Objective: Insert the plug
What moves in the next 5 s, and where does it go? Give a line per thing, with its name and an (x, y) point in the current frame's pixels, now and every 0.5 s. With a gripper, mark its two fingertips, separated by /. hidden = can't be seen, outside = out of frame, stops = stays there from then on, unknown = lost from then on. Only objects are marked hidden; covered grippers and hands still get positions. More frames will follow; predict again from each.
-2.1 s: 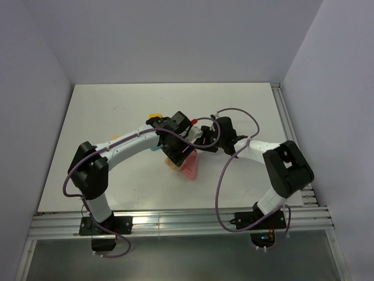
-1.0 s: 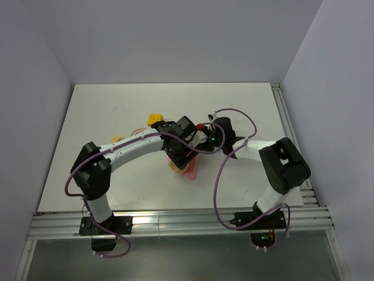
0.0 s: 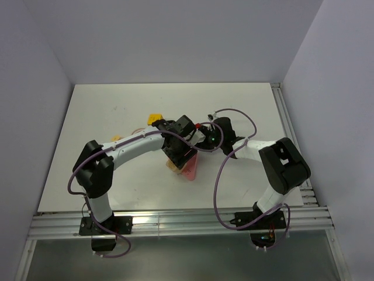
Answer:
robot's right gripper: (188, 145)/(195, 147) (187, 146)/(194, 148) (185, 146)/(191, 148) (188, 147)/(194, 151) (188, 148)/(193, 151) (187, 148)/(192, 151) (186, 149)/(192, 152) (185, 150)/(191, 153) (184, 153)/(189, 154) (181, 155)/(188, 157) (182, 156)/(187, 157)

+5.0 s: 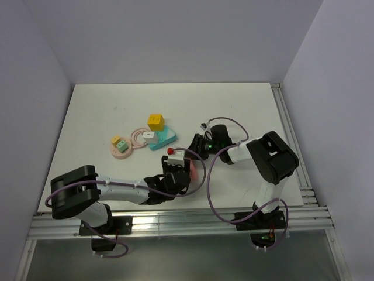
robot's left gripper: (174, 163)/(187, 165) (175, 167)/(187, 168) (175, 170)/(188, 171) (176, 168)/(189, 169) (176, 167)/(189, 169) (178, 163)/(191, 165) (178, 163)/(190, 166) (179, 165)/(191, 166) (177, 172)/(189, 172) (174, 175)/(193, 180) (173, 183)/(191, 192)

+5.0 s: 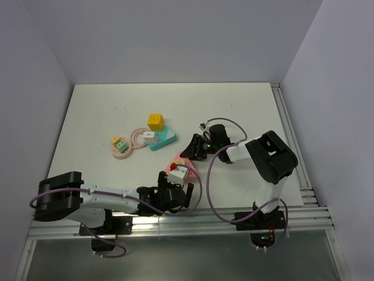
tan cube plug: (179, 166) (181, 160) (187, 158) (190, 156) (190, 156) (189, 156) (190, 156) (190, 156) (184, 157) (179, 161) (179, 161)
pink triangular power strip: (181, 168) (185, 163) (190, 159) (193, 156) (193, 156) (193, 156) (193, 156) (193, 156) (186, 157) (179, 160) (179, 160)
teal triangular power strip: (161, 138) (161, 138) (161, 138) (161, 138) (161, 138) (161, 138) (161, 138) (160, 138) (158, 136) (151, 132) hidden
large yellow cube plug: (155, 122) (155, 122) (155, 122) (155, 122) (155, 122) (155, 122) hidden (154, 122) (152, 120) (144, 116) (144, 116)
robot's left gripper: (172, 184)/(191, 192) (167, 185)/(185, 193) (162, 183)/(180, 189) (157, 179)/(175, 183) (150, 167)/(168, 165) (161, 154)/(177, 150) (173, 133)/(188, 131) (182, 135)/(197, 133) (175, 142)/(190, 139) (167, 142)/(183, 138) (168, 145)/(184, 140)
robot's right gripper: (181, 155)/(185, 157) (185, 150)/(189, 153) (193, 146)/(199, 150) (204, 140)/(214, 145) (203, 140)/(205, 141) (197, 152)/(197, 152) (207, 142)/(207, 142) (210, 152)/(210, 152) (196, 150)/(196, 150) (189, 152)/(189, 152) (197, 143)/(197, 143)

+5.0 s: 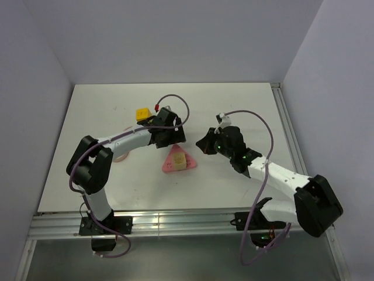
robot's left gripper: (168, 145)/(184, 140) (169, 147)/(185, 143) (170, 150)/(185, 147) (171, 149)/(186, 146) (172, 150)/(186, 147) (173, 150)/(186, 147) (173, 150)/(187, 148) (173, 149)/(187, 147) (173, 150)/(188, 148) (169, 143)/(188, 140) (147, 145)/(165, 140)
robot's right gripper: (196, 143)/(196, 143) (184, 156)/(184, 156) (180, 162)/(180, 162) (177, 165)/(177, 165) (178, 155)/(178, 155) (177, 159)/(177, 159) (177, 145)/(177, 145) (178, 159)/(178, 159) (179, 150)/(179, 150) (188, 152)/(202, 148) (207, 152)/(223, 148)

